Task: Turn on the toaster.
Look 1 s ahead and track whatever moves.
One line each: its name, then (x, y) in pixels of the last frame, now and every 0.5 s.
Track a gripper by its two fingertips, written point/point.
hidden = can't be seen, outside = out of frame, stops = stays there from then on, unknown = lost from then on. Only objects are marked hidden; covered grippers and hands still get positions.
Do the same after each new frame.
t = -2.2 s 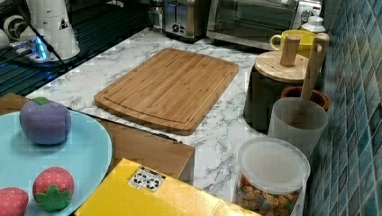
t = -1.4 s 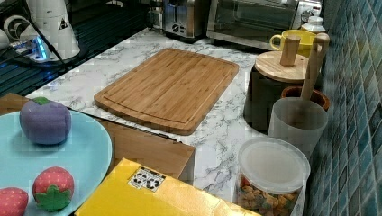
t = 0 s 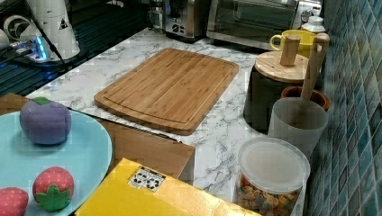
black toaster lever: (174, 5) (174, 10) (174, 16)
robot gripper: (172, 2)/(176, 2) (172, 8)/(176, 8) (172, 13)/(177, 14)

